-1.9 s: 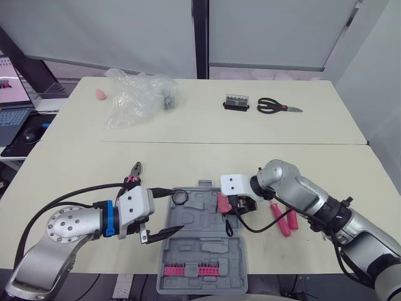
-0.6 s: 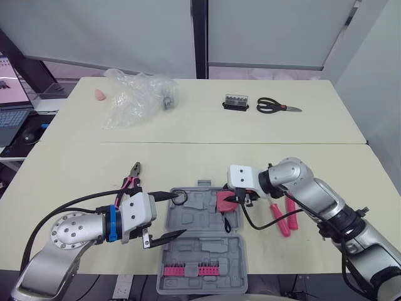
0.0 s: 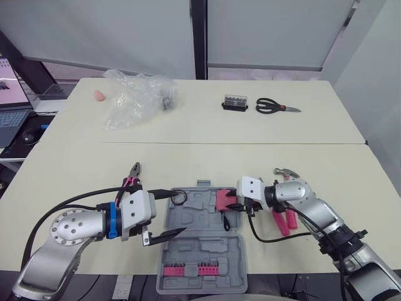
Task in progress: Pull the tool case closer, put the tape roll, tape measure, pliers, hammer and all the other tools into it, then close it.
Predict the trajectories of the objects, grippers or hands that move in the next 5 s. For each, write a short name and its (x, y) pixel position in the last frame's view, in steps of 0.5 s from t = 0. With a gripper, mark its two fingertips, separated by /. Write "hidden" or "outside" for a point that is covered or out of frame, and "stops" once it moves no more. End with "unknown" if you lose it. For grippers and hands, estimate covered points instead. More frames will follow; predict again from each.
pink and black pliers: (130, 186) (130, 186) (130, 186) (130, 186) (130, 186) (130, 186) (130, 186) (130, 186) (132, 186) (130, 185) (121, 184)
left gripper: (179, 193)/(187, 228) (174, 191)/(183, 224) (114, 199)/(132, 220) (61, 214)/(86, 226) (67, 213)/(92, 222) (83, 210)/(109, 214) (115, 192)/(129, 198) (132, 182)/(144, 186) (129, 180)/(145, 183) (127, 179)/(140, 181) (122, 176)/(133, 182)
right gripper: (225, 194)/(225, 206) (225, 193)/(224, 204) (282, 191)/(276, 205) (340, 201)/(328, 222) (323, 198)/(313, 224) (260, 165)/(258, 197) (247, 166)/(246, 197) (242, 167)/(242, 199) (242, 167)/(241, 198) (239, 162)/(238, 195) (243, 155)/(239, 186)

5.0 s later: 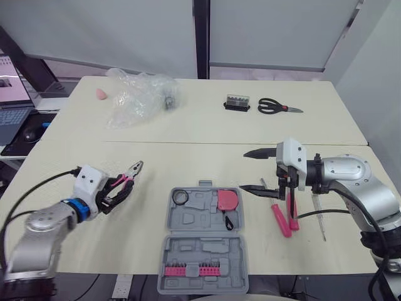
pink and black pliers: (121, 184) (178, 209) (193, 209) (193, 208) (195, 207) (198, 207) (202, 209) (200, 214) (197, 217) stops
left gripper: (122, 176)/(133, 182) (182, 198)/(187, 216) (196, 198)/(198, 217) (196, 197)/(199, 216) (190, 196)/(192, 219) (174, 196)/(174, 227) (157, 202)/(156, 235) (153, 204)/(152, 239) (157, 203)/(156, 238) stops
right gripper: (243, 155)/(239, 186) (262, 176)/(259, 209) (222, 188)/(221, 222) (210, 195)/(209, 223) (209, 198)/(208, 215) (214, 197)/(213, 212) (218, 201)/(216, 213) (214, 208)/(211, 217) (211, 211)/(208, 221) (195, 200)/(197, 214) (201, 213)/(201, 216)

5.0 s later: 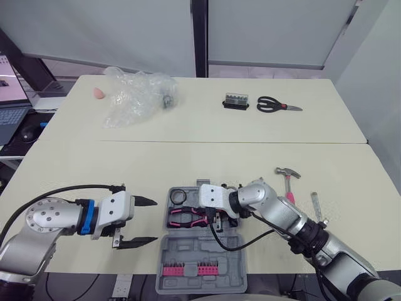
grey tool case: (203, 240) (203, 240) (203, 240) (203, 240) (207, 240) (206, 240) (205, 240) (205, 236) (206, 224) (207, 216) (208, 212)
pink tape measure: hidden (227, 200) (227, 200) (227, 200) (229, 199) (227, 199) (226, 199) (227, 197) (229, 189) (230, 183) (229, 179)
pink and black pliers: (197, 218) (197, 218) (197, 218) (197, 218) (200, 218) (199, 218) (198, 218) (199, 215) (201, 204) (202, 197) (202, 193)
left gripper: (158, 203)/(159, 238) (159, 202)/(162, 235) (145, 226)/(148, 237) (165, 227)/(165, 230) (170, 228)/(170, 231) (171, 230)/(171, 233) (171, 232)/(171, 234) (173, 229)/(173, 231) (175, 214)/(175, 217) (177, 207)/(177, 209) (179, 203)/(179, 205)
right gripper: (201, 213)/(201, 216) (194, 214)/(194, 217) (251, 214)/(251, 217) (247, 231)/(247, 233) (238, 229)/(238, 231) (237, 229)/(237, 231) (236, 228)/(236, 231) (236, 226)/(236, 229) (237, 217)/(237, 219) (237, 210)/(237, 212) (238, 206)/(238, 208)

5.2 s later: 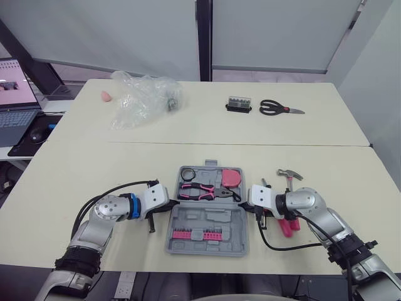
clear tester screwdriver: hidden hidden (318, 214) (318, 214) (318, 214) (318, 214) (318, 214) (318, 214) (299, 211) (268, 204) (237, 202)
left gripper: (180, 201)/(180, 204) (160, 203)/(160, 206) (139, 205)/(141, 208) (99, 210)/(115, 225) (97, 206)/(115, 226) (160, 193)/(165, 227) (184, 193)/(184, 232) (195, 197)/(192, 238) (187, 198)/(185, 239) (166, 199)/(168, 235) (150, 200)/(154, 233)
right gripper: (238, 204)/(238, 206) (260, 196)/(260, 198) (281, 187)/(281, 190) (341, 208)/(331, 221) (357, 210)/(341, 228) (347, 208)/(326, 223) (337, 209)/(319, 219) (329, 211)/(315, 214) (304, 208)/(295, 210) (268, 201)/(264, 205) (234, 198)/(233, 203)

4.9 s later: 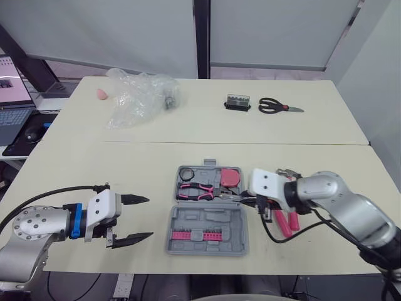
clear tester screwdriver: (242, 199) (214, 210) (202, 213) (200, 213) stops
left gripper: (150, 199)/(154, 233) (150, 200)/(155, 233) (149, 202)/(155, 234) (148, 201)/(154, 234) (149, 201)/(154, 233) (150, 201)/(155, 233) (146, 200)/(154, 231) (104, 199)/(122, 219) (91, 211)/(112, 227) (115, 196)/(133, 216) (159, 175)/(170, 204)
right gripper: (240, 196)/(239, 201) (210, 208)/(209, 212) (198, 211)/(197, 215) (196, 210)/(195, 214) (195, 205)/(195, 212) (197, 209)/(196, 213) (200, 194)/(200, 197) (305, 175)/(304, 177) (340, 211)/(326, 225) (327, 191)/(308, 207) (309, 182)/(290, 193)

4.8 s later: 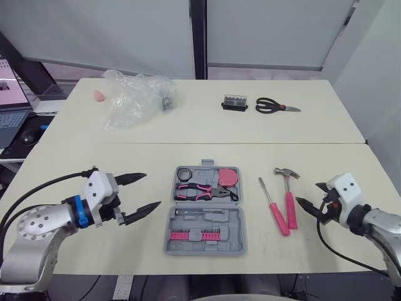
pink-handled hammer: (290, 198) (290, 198) (290, 198) (294, 203) (300, 209) (303, 212) (302, 212) (302, 211) (301, 210) (303, 209) (309, 206)
left gripper: (147, 174)/(162, 201) (175, 175)/(184, 207) (179, 178)/(188, 211) (182, 178)/(191, 211) (185, 178)/(193, 211) (191, 180)/(198, 214) (199, 184)/(205, 221) (204, 187)/(209, 225) (205, 185)/(211, 222) (209, 184)/(214, 222) (214, 185)/(219, 224)
right gripper: (315, 184)/(295, 197) (299, 180)/(283, 187) (295, 183)/(283, 185) (298, 184)/(286, 189) (304, 185)/(290, 193) (306, 187)/(291, 196) (303, 190)/(289, 195) (301, 192)/(288, 196) (303, 195)/(295, 198) (308, 200)/(301, 202) (315, 205)/(309, 210)

